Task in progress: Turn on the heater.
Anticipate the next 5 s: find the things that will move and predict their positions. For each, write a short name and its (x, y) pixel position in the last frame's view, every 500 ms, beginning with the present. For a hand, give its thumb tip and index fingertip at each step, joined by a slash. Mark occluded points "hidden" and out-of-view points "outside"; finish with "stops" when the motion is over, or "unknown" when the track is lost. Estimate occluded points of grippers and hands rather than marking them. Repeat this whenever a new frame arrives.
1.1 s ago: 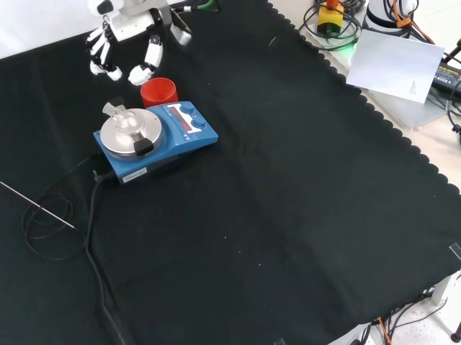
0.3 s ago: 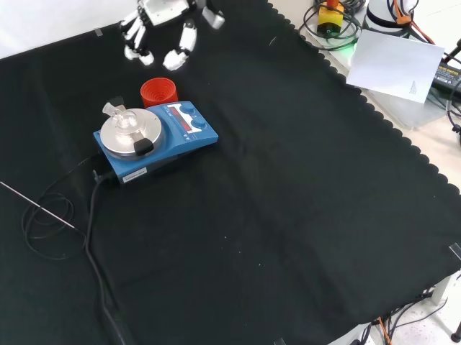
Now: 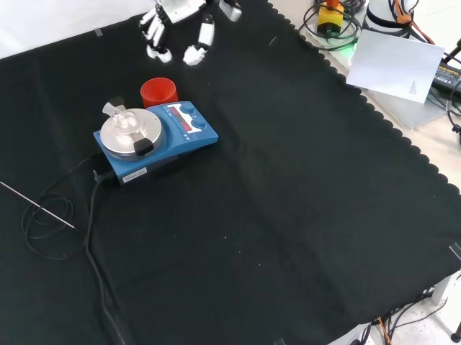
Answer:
white robot hand: (189, 60)/(167, 58) (208, 63)/(187, 65) (215, 64)/(173, 70) (219, 67)/(180, 78) (224, 73)/(189, 88) (230, 79)/(198, 98) (232, 84)/(200, 104) (232, 88)/(201, 109) (231, 92)/(201, 114) (231, 94)/(202, 117) (231, 95)/(202, 117)

